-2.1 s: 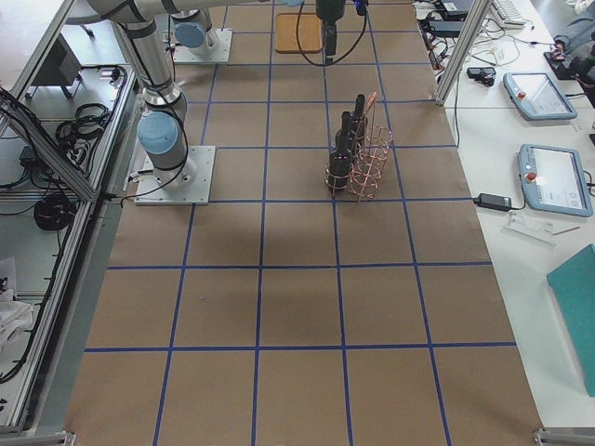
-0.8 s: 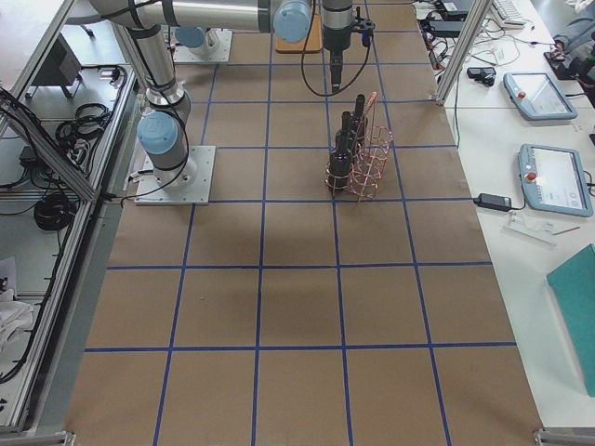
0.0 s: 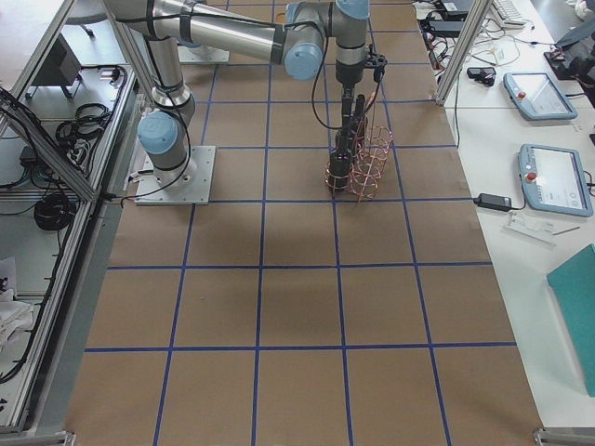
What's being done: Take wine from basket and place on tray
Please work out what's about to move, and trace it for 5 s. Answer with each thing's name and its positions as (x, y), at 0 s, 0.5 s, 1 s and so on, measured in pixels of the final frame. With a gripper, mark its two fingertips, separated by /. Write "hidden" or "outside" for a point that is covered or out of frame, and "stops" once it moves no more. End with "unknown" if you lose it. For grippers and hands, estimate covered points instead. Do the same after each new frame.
dark wine bottle: (344, 148) (344, 148) (344, 148) (344, 148) (345, 136) (347, 124) (344, 109) (335, 92) (326, 74) (319, 67) (312, 63)
robot's right gripper: (349, 105)/(347, 122) (354, 113)/(352, 129) (351, 116)/(350, 130) (347, 119)/(347, 131) (347, 122)/(346, 129) (348, 110)/(348, 117) (345, 79)/(344, 86) (335, 63)/(334, 69) (326, 44)/(324, 50) (317, 35)/(314, 40) (312, 37)/(308, 42)

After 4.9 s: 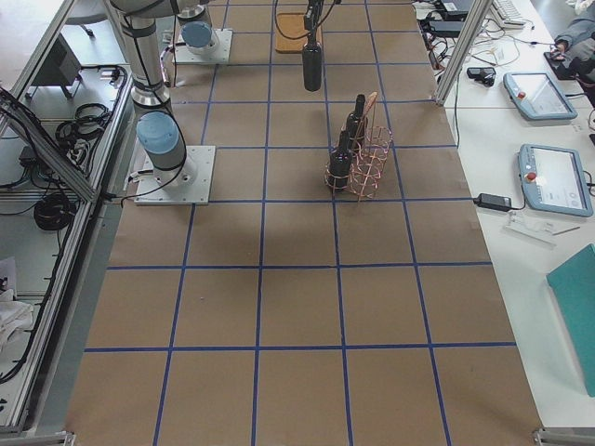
robot's left gripper: outside outside outside outside outside outside outside outside outside outside/(309, 1) (309, 5)/(304, 19)
robot's right gripper: (313, 36)/(310, 41) (307, 41)/(304, 46) (308, 41)/(305, 46) (307, 41)/(304, 45) (306, 42)/(302, 47) (306, 44)/(302, 48) (307, 42)/(301, 50) (313, 40)/(308, 50) (328, 49)/(324, 61) (331, 57)/(329, 70) (324, 59)/(322, 72)

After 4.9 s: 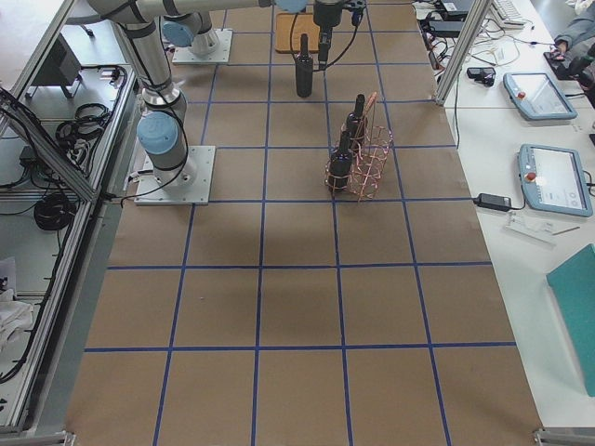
dark wine bottle: (304, 71) (304, 71) (304, 71) (304, 71) (304, 70) (306, 65) (307, 59) (309, 54) (310, 28) (310, 10) (305, 9)
robot's left gripper: (309, 2)/(304, 15) (313, 21)/(307, 34) (314, 36)/(308, 48) (311, 41)/(307, 52) (309, 44)/(304, 52) (308, 45)/(304, 52) (303, 46)/(301, 51) (310, 28)/(308, 33) outside outside outside

